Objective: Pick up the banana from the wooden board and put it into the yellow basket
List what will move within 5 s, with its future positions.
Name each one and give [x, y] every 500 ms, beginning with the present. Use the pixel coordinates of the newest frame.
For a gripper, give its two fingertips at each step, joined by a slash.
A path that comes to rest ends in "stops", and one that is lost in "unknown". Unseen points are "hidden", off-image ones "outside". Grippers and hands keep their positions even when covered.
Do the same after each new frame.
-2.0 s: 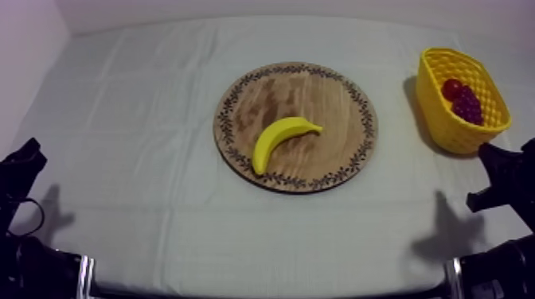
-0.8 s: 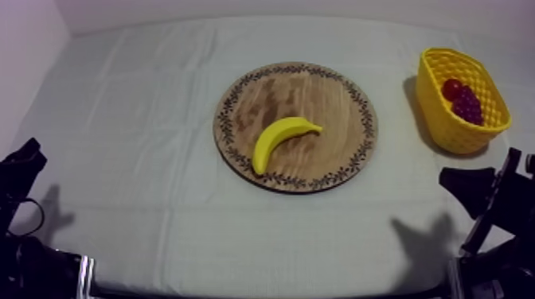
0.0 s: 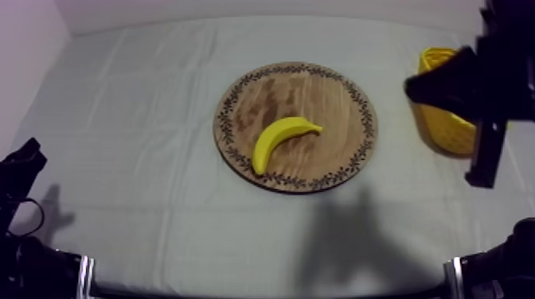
yellow banana: [279, 136] [279, 136] [279, 136] [279, 136] [279, 136] [279, 136] [279, 136] [279, 136] [279, 136] [279, 129] [279, 120]
robot's right gripper: [413, 94]/[413, 93] [337, 35]/[337, 32] [300, 1]/outside [298, 12]/outside [298, 38]/outside [302, 86]/[277, 22] [303, 134]/[282, 80] [285, 151]/[269, 102] [278, 151]/[265, 107] [279, 147]/[273, 126] [276, 135]/[270, 115]

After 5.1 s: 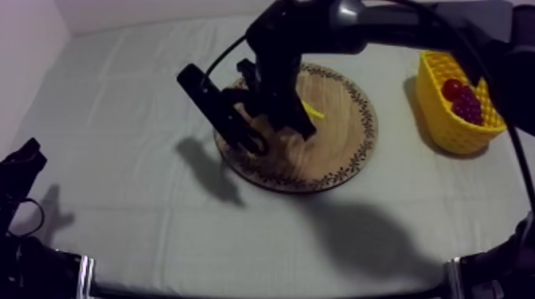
yellow banana: [279, 119] [283, 71] [298, 61] [358, 53] [417, 45] [464, 43] [466, 61] [468, 79] [467, 93] [463, 99] [459, 105]
robot's right gripper: [275, 128]/[269, 108] [277, 73]/[270, 49] [294, 67]/[289, 42] [336, 47]/[342, 26] [405, 36]/[417, 23] [463, 44]/[477, 37] [478, 59]/[492, 54] [465, 86]/[479, 81] [452, 96]/[475, 88] [445, 92]/[478, 81] [451, 64]/[485, 55]

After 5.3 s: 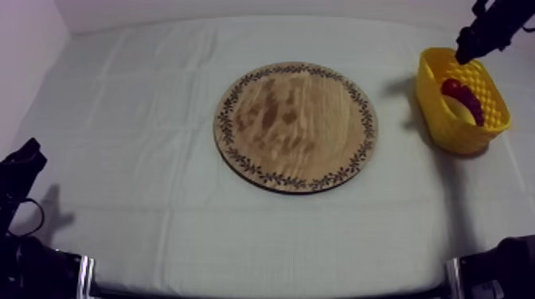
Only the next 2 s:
robot's right gripper: [457, 55]/[485, 48] [474, 52]/[479, 51] [488, 80]/[488, 80] [482, 116]/[482, 115] [469, 148]/[469, 147]

